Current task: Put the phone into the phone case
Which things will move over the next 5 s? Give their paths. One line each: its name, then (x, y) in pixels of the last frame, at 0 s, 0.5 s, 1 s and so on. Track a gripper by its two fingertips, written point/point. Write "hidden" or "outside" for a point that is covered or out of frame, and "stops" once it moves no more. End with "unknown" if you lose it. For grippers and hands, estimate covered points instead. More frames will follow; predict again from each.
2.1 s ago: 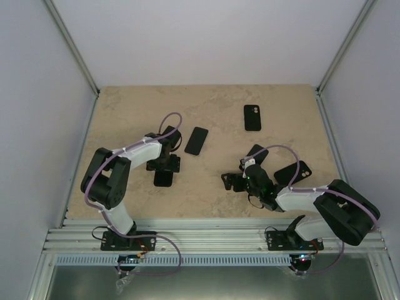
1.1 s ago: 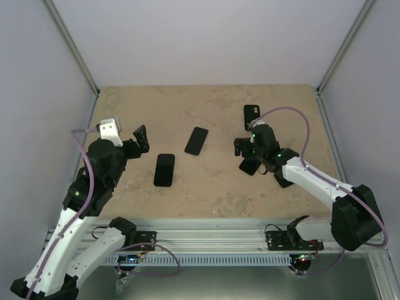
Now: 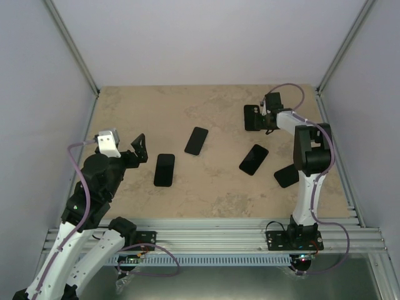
black phone case: (252, 118) (252, 118) (241, 126) (219, 145) (207, 176) (204, 184) (204, 187) (204, 187) (206, 183) (209, 180) (209, 179)
robot's right gripper: (257, 124)/(263, 124) (260, 124)/(260, 124) (250, 128)/(251, 128) (229, 149)/(229, 149) (217, 177)/(217, 177) (216, 184)/(217, 183) (207, 189)/(216, 176) (205, 203)/(217, 184) (213, 194)/(227, 177) (219, 185)/(237, 170) (234, 163)/(258, 161)

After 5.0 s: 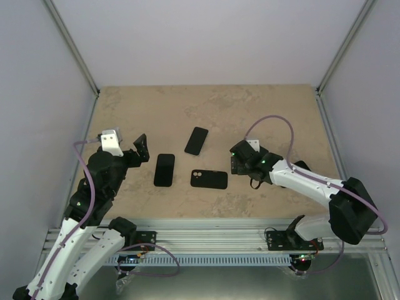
black smartphone: (254, 159) (254, 159) (254, 159) (254, 159) (254, 159) (253, 160) (251, 163) (243, 167) (223, 169) (207, 169) (202, 167)
robot's left gripper: (119, 138)/(144, 135) (119, 138)/(145, 135) (120, 138)/(146, 136) (121, 138)/(146, 136) (121, 138)/(146, 136) (122, 138)/(147, 136) (137, 139)/(159, 138) (162, 151)/(179, 149) (180, 164)/(192, 161) (186, 170)/(194, 166) (196, 170)/(199, 169)
robot's right gripper: (236, 162)/(259, 162) (250, 157)/(271, 166) (250, 152)/(268, 163) (246, 148)/(264, 159) (245, 152)/(264, 160) (246, 154)/(264, 161) (244, 158)/(260, 164) (234, 163)/(252, 164) (212, 170)/(229, 163) (198, 175)/(213, 164) (193, 176)/(207, 164)

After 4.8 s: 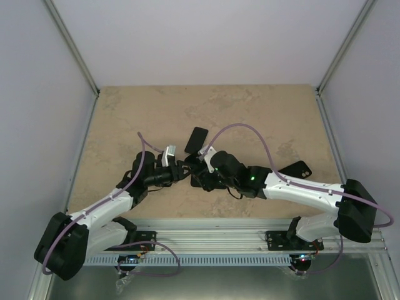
black smartphone: (202, 167) (201, 167) (196, 165) (186, 161) (181, 162) (178, 162) (179, 161) (181, 162) (182, 162) (195, 158) (213, 162)
robot's left gripper: (192, 170)/(197, 167) (197, 169)/(197, 169) (192, 166)/(192, 166) (177, 161)/(177, 161) (169, 162)/(169, 161) (171, 163)/(171, 163) (171, 162)/(171, 162) (172, 163)/(172, 163) (171, 162)/(171, 162) (173, 164)/(175, 163) (174, 165)/(183, 161)
robot's right gripper: (193, 175)/(208, 162) (193, 177)/(207, 164) (192, 176)/(207, 161) (192, 176)/(208, 160) (193, 173)/(205, 163) (193, 170)/(200, 165) (196, 170)/(203, 166) (194, 169)/(196, 166) (194, 166)/(194, 165) (206, 160)/(207, 159) (226, 162)/(227, 162)

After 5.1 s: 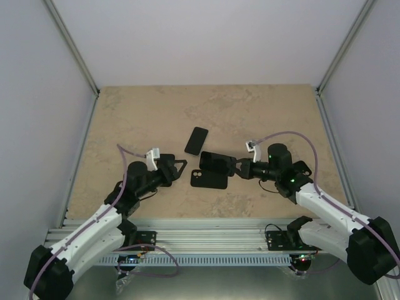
black smartphone: (218, 164) (216, 172) (211, 175) (210, 176) stops
robot's left gripper: (174, 166)/(186, 162) (180, 175)/(195, 170) (186, 178)/(198, 174) (190, 179)/(197, 176) (191, 179)/(197, 178) (190, 181)/(196, 179) (190, 182)/(196, 181) (190, 182)/(195, 181) (190, 183)/(194, 182) (190, 182)/(194, 182) (185, 180)/(190, 180)
robot's right gripper: (228, 164)/(229, 164) (224, 171)/(225, 172) (220, 173)/(221, 173) (219, 174)/(219, 174) (216, 174)/(217, 175) (214, 174)/(216, 176) (215, 175)/(222, 178) (221, 177)/(230, 178) (225, 182)/(227, 182) (225, 183)/(225, 183) (218, 182)/(224, 180)

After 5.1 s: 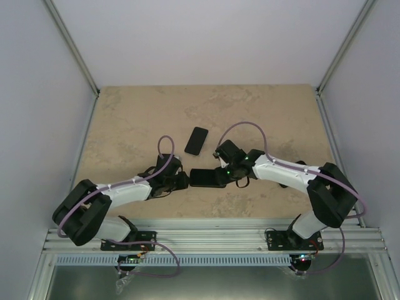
black phone case: (208, 178) (208, 178) (208, 178) (212, 183) (209, 189) stops
black smartphone: (208, 178) (208, 178) (208, 178) (212, 183) (209, 189) stops
robot's left gripper: (184, 181)/(189, 180) (186, 182)/(194, 181) (193, 191)/(202, 189) (194, 186)/(206, 184) (193, 175)/(204, 174) (188, 181)/(199, 180) (194, 192)/(202, 192) (198, 192)/(203, 192) (198, 191)/(203, 190) (190, 186)/(196, 184) (191, 182)/(197, 181)
robot's right gripper: (216, 179)/(222, 177) (208, 165)/(218, 161) (206, 172)/(217, 167) (212, 183)/(222, 179) (210, 195)/(219, 192) (215, 193)/(222, 191) (216, 196)/(219, 195) (217, 197)/(217, 196) (206, 200)/(207, 200) (208, 191)/(213, 188) (211, 171)/(216, 169)

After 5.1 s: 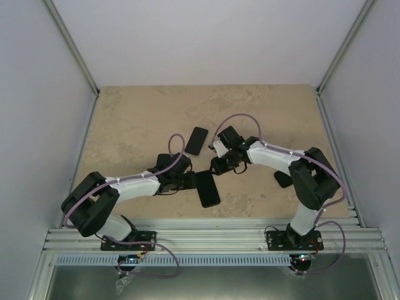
robot's right gripper: (210, 172)/(215, 170) (210, 174)/(212, 173) (209, 174)/(211, 174) (210, 174)/(211, 173) (212, 182)/(214, 181) (214, 192)/(216, 191) (210, 199)/(214, 198) (212, 177)/(216, 176) (210, 175)/(212, 174) (211, 176)/(211, 175) (213, 176)/(217, 174)

